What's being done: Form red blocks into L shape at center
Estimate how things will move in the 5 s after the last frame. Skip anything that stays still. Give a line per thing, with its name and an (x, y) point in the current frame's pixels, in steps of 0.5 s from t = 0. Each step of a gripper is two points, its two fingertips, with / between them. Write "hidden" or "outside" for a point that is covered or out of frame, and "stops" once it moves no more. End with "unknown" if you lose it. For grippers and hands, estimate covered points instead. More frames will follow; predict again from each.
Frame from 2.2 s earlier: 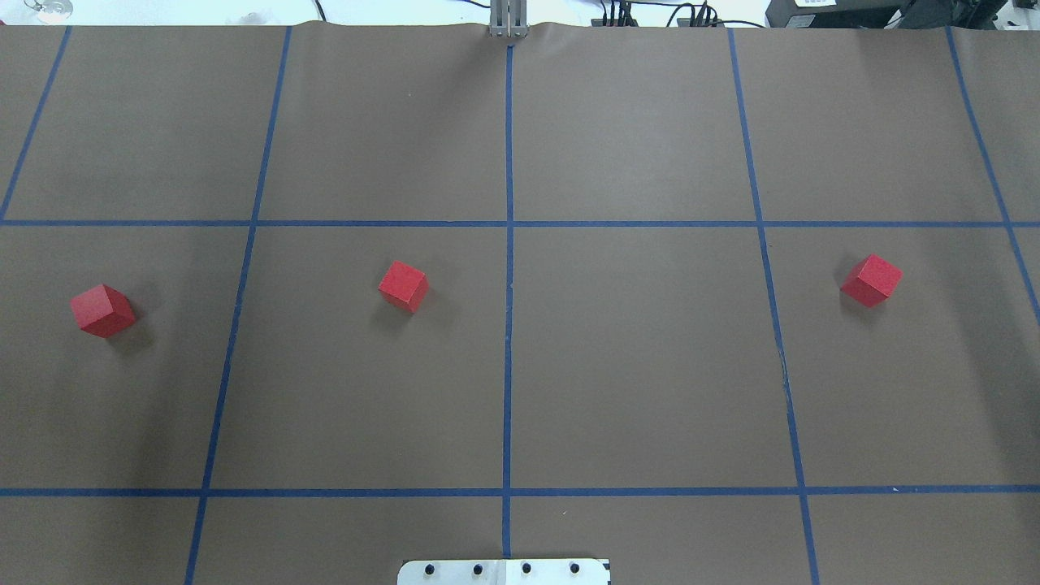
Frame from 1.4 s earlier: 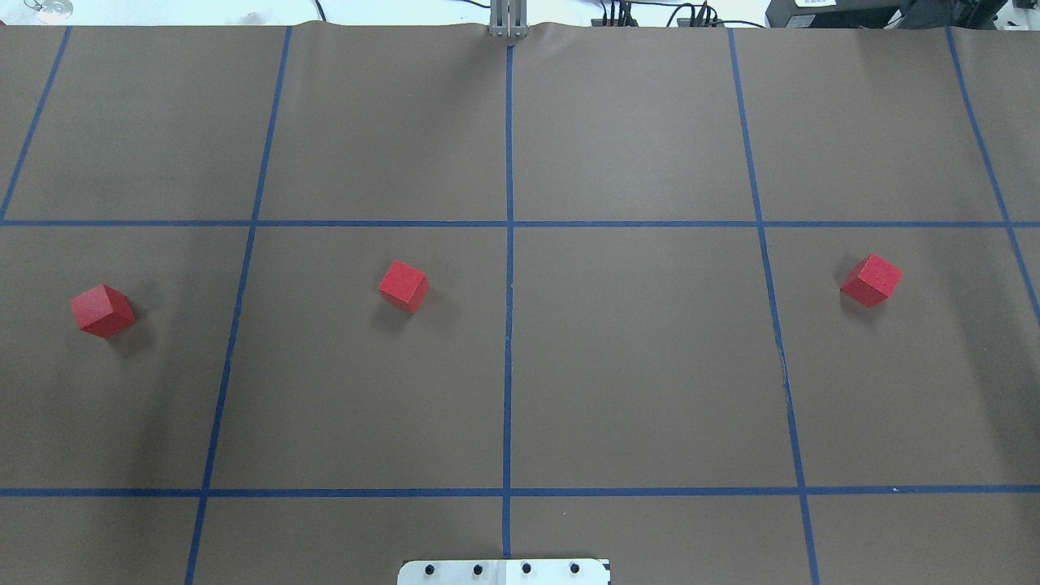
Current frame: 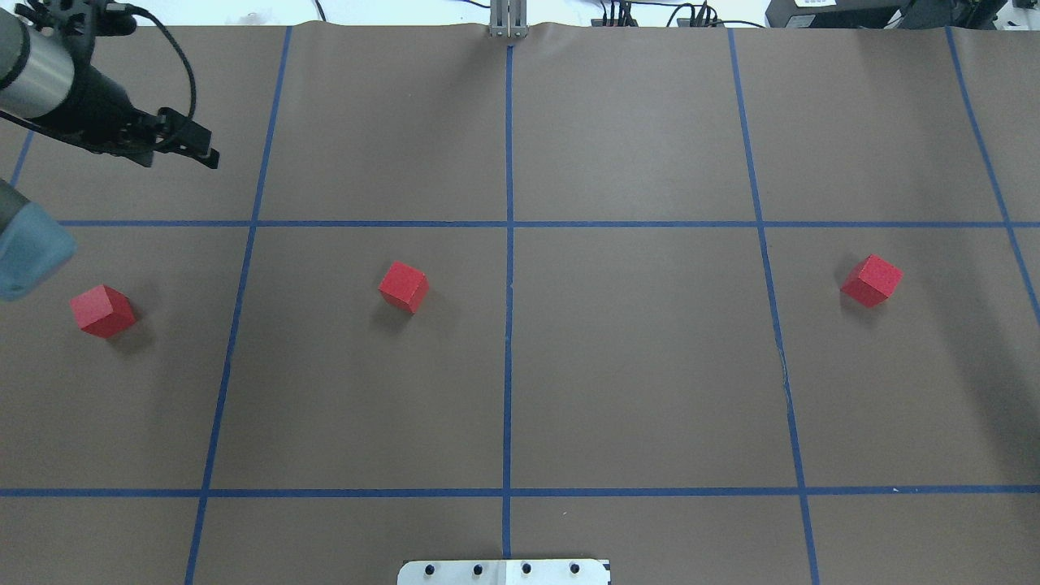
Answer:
red cube: (403, 286) (403, 286) (403, 286) (404, 287) (405, 287) (407, 287) (411, 285) (422, 254) (454, 246) (488, 239) (506, 237)
robot's left gripper: (156, 160)/(216, 163) (312, 226)/(372, 231) (371, 272)/(429, 282) (378, 276)/(435, 287) (376, 277)/(432, 290) (376, 279)/(431, 291) (393, 282)/(428, 289) (407, 251)/(441, 256) (462, 218)/(496, 217) (483, 227)/(516, 226) (493, 236)/(526, 235)

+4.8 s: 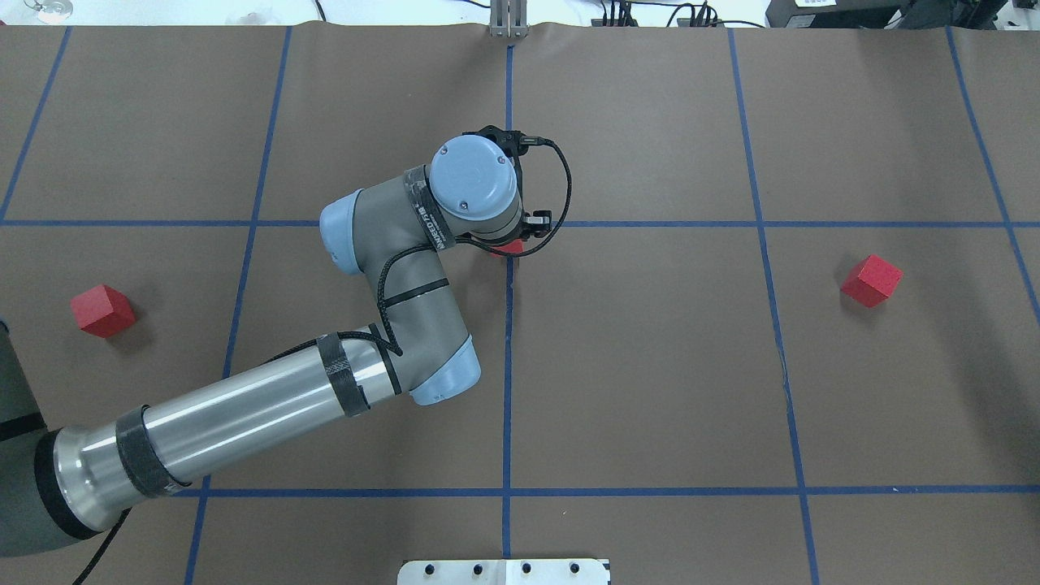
robot's left gripper: (490, 233)/(523, 233) (492, 236)/(525, 236) (493, 238)/(526, 238) (494, 239)/(527, 239) (493, 241)/(526, 241) (481, 241)/(536, 241) (477, 214)/(538, 212) (370, 193)/(437, 194) (333, 195)/(401, 197) stops
robot's right gripper: outside outside outside outside outside outside outside (898, 202)/(955, 187) (854, 236)/(899, 207) (846, 262)/(885, 230) (845, 273)/(884, 242)

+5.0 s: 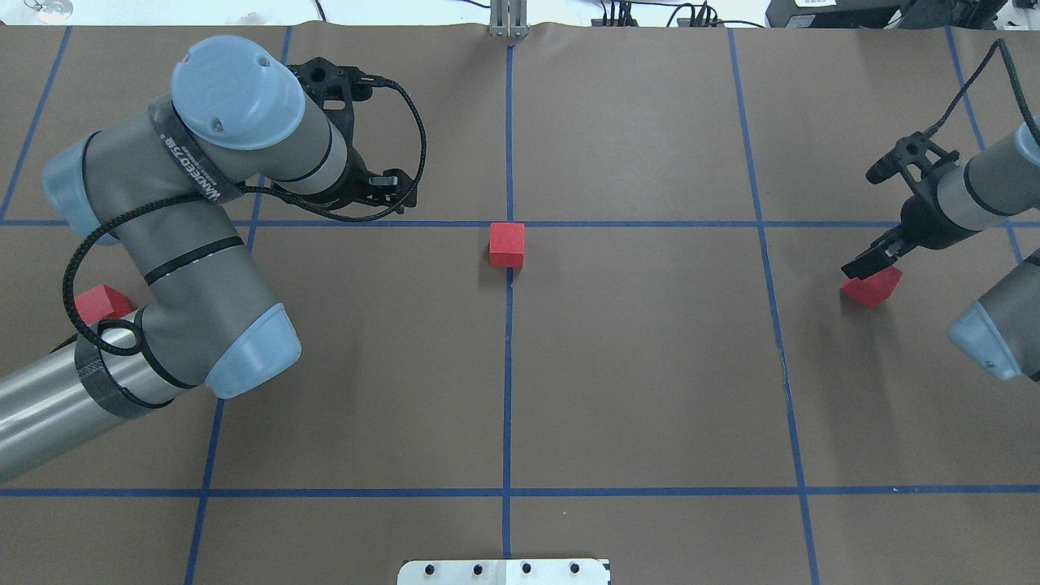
red cube: (871, 280) (871, 280) (868, 281) (866, 281) (859, 271) (801, 239) (638, 245) (531, 287) (499, 299) hidden hidden
robot's left gripper: (332, 202)/(399, 205) (333, 204)/(400, 206) (333, 204)/(400, 206) (333, 205)/(400, 207) (332, 204)/(399, 207) (286, 203)/(352, 213) (175, 178)/(241, 195) (83, 164)/(149, 185) (68, 163)/(134, 184) stops
robot's right gripper: (846, 274)/(884, 243) (844, 290)/(881, 260) (848, 308)/(886, 278) (854, 309)/(885, 284) (851, 296)/(872, 279) (793, 259)/(817, 246) (625, 264)/(656, 258) (504, 307)/(540, 308) (476, 314)/(512, 315) (483, 310)/(518, 310) (491, 310)/(525, 308)

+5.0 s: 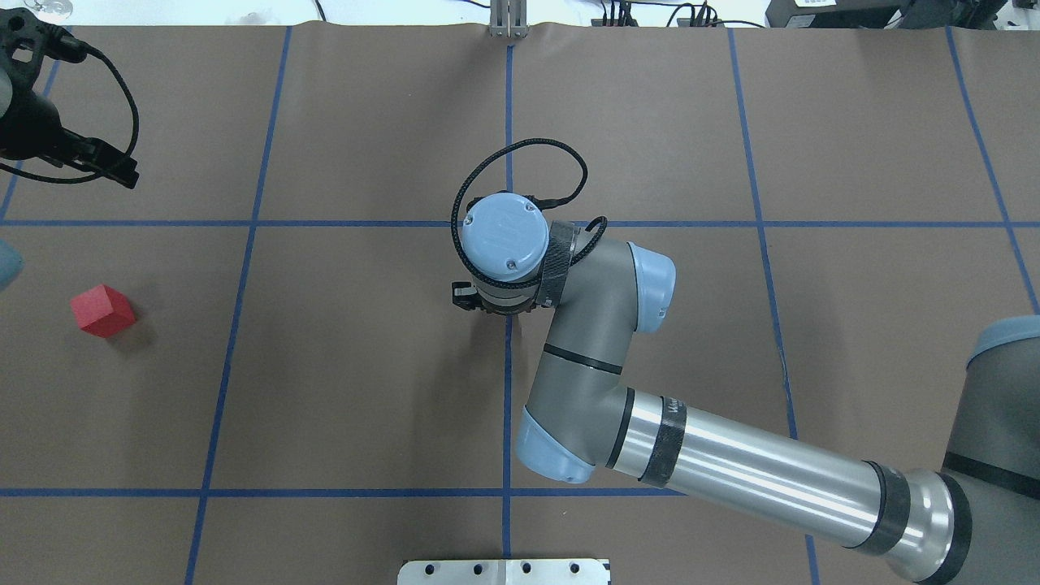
robot's left gripper: (67, 161)/(133, 181) (67, 160)/(133, 181) (67, 161)/(132, 181) (67, 161)/(132, 181) (67, 161)/(132, 181) (67, 161)/(132, 181) (67, 161)/(133, 181) (66, 161)/(132, 181) (33, 197)/(101, 210) outside/(69, 229) (33, 279)/(98, 256)
robot's right gripper: (491, 309)/(525, 308) (491, 296)/(525, 295) (494, 295)/(528, 293) (492, 294)/(525, 293) (492, 293)/(525, 291) (494, 289)/(527, 286) (492, 288)/(530, 284) (481, 285)/(539, 280) (480, 260)/(539, 256) (499, 244)/(560, 240) (508, 243)/(569, 239)

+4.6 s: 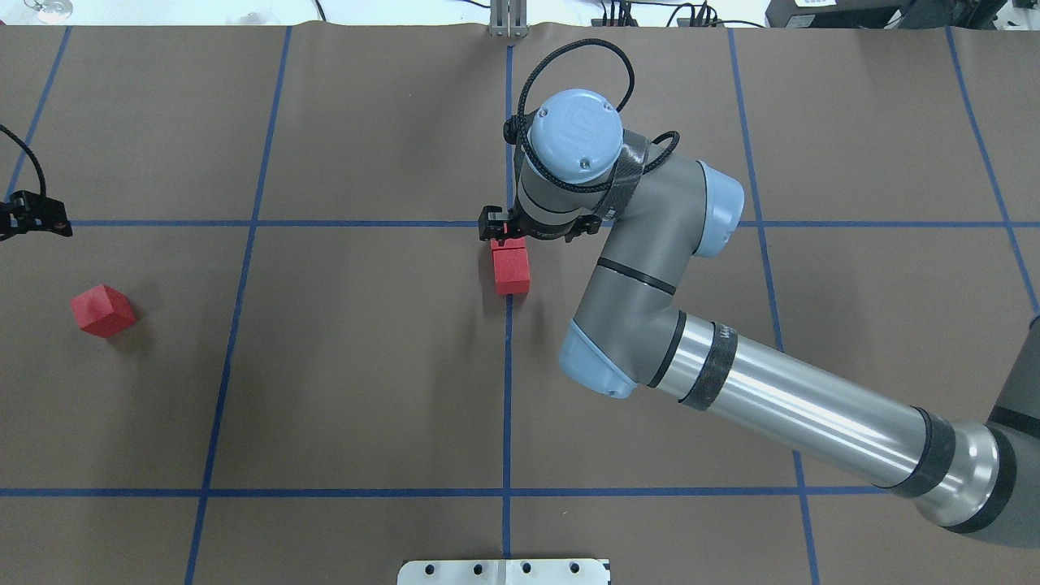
red cube: (104, 310) (104, 310) (104, 310) (104, 310) (107, 285) (140, 233) (212, 183) (286, 192) (360, 220) (406, 226) (431, 212)
robot's left gripper: (1, 248)/(69, 231) (44, 288)/(108, 266) (62, 307)/(125, 287) (70, 310)/(128, 292) (85, 302)/(121, 291) (103, 229)/(140, 212) (177, 180)/(208, 159) (277, 193)/(300, 168) (351, 234)/(368, 207) (400, 236)/(410, 209) (425, 224)/(430, 196)
robot's right gripper: (502, 243)/(563, 239) (509, 243)/(570, 239) (509, 244)/(570, 240) (510, 243)/(570, 239) (510, 242)/(570, 238) (554, 230)/(615, 225) (674, 215)/(735, 205) (780, 226)/(841, 207) (818, 244)/(878, 226) (813, 248)/(871, 228) (809, 248)/(867, 229)

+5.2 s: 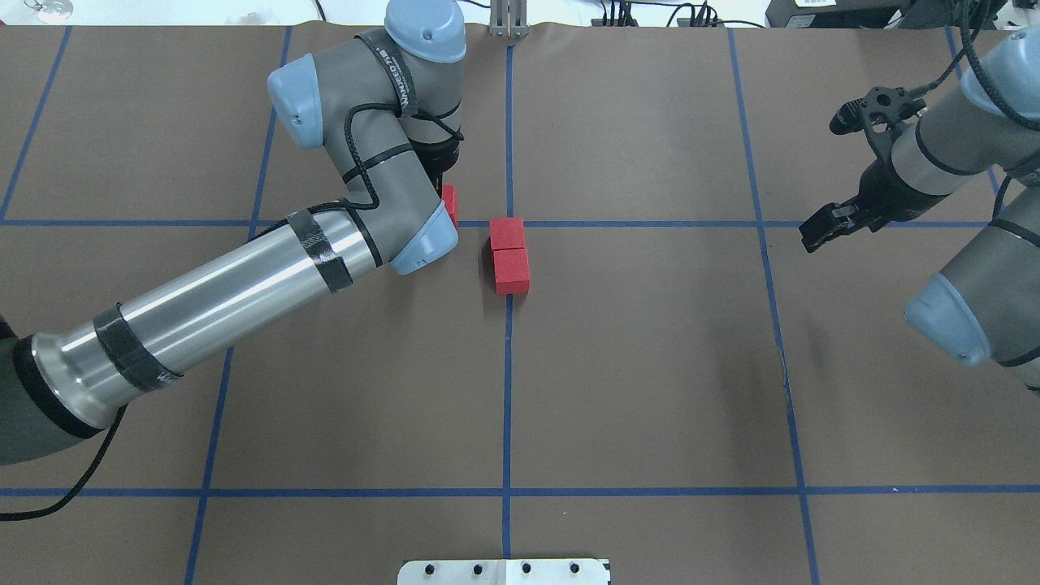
red cube: (439, 206) (453, 220) (463, 231) (466, 233) (467, 235) stops
robot's left gripper: (430, 221)/(433, 193) (446, 231)/(447, 202) (458, 247)/(459, 218) (459, 248)/(460, 220) stops

